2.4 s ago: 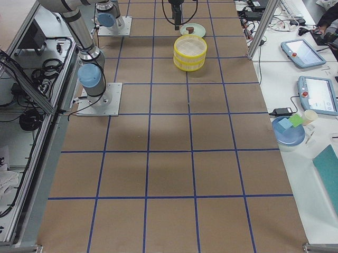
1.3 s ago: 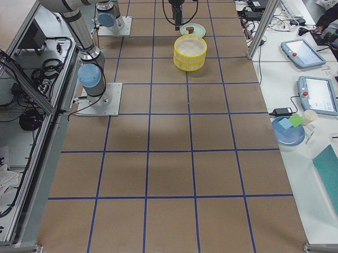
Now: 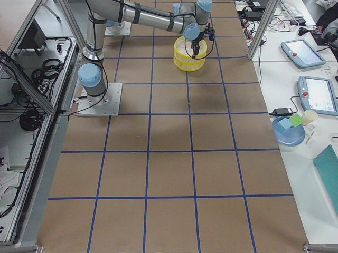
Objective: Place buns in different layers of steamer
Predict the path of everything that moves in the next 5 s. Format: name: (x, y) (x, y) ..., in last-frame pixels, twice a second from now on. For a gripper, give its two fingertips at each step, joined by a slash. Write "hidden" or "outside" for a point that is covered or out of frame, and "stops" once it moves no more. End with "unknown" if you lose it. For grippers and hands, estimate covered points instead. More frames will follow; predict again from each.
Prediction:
yellow upper steamer layer: (190, 49) (189, 48) (189, 48) (187, 54) (186, 61) (185, 67) stops
robot's left gripper: outside outside outside outside/(185, 3) (180, 8)/(189, 13) (185, 18)/(193, 23) (184, 26)/(192, 31) (181, 29)/(189, 35) (182, 32)/(188, 36) (185, 33)/(187, 34) (194, 24)/(195, 25)
robot's right gripper: (192, 49)/(193, 58) (191, 57)/(191, 64) (190, 59)/(190, 60) (187, 55)/(188, 56) (190, 72)/(190, 73) (190, 79)/(190, 80) stops

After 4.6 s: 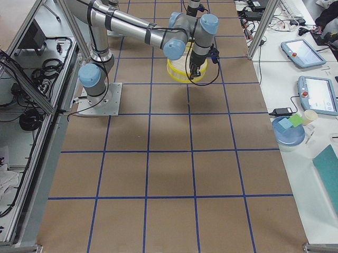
yellow upper steamer layer: (187, 67) (187, 67) (187, 66) (186, 66) (186, 66) (187, 63) (190, 56) (193, 50) (193, 46) (190, 46) (189, 47)
robot's left gripper: (187, 32)/(188, 33) (195, 24)/(196, 24) (193, 33)/(194, 33) (191, 43)/(192, 44) (186, 44)/(189, 47) (189, 32)/(195, 36) (195, 18)/(198, 23) (192, 16)/(194, 22) (189, 21)/(190, 28) (189, 24)/(190, 31) (189, 27)/(190, 33)
robot's right gripper: (191, 78)/(191, 79) (191, 77)/(191, 78) (191, 77)/(191, 78) (191, 77)/(191, 78) (191, 77)/(191, 78) (191, 73)/(191, 74) (193, 59)/(193, 60) (195, 56)/(195, 57) (193, 57)/(193, 57) (191, 58)/(191, 59) (189, 59)/(189, 59)

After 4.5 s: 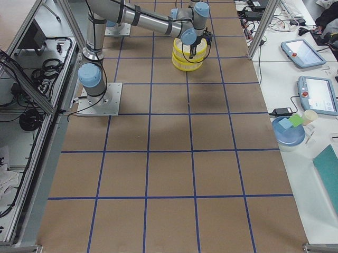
robot's left gripper: (189, 24)/(190, 31) (189, 27)/(190, 33) (189, 30)/(189, 33) (190, 29)/(190, 30) (193, 20)/(193, 20) (192, 15)/(193, 16) (190, 28)/(191, 28) (188, 37)/(188, 37) (189, 30)/(191, 35) (191, 20)/(194, 26) (192, 1)/(194, 7)
robot's right gripper: (191, 58)/(191, 59) (189, 59)/(190, 59) (189, 60)/(189, 60) (189, 60)/(189, 60) (190, 60)/(190, 61) (192, 48)/(192, 57) (180, 27)/(181, 38) (175, 25)/(176, 36) stops

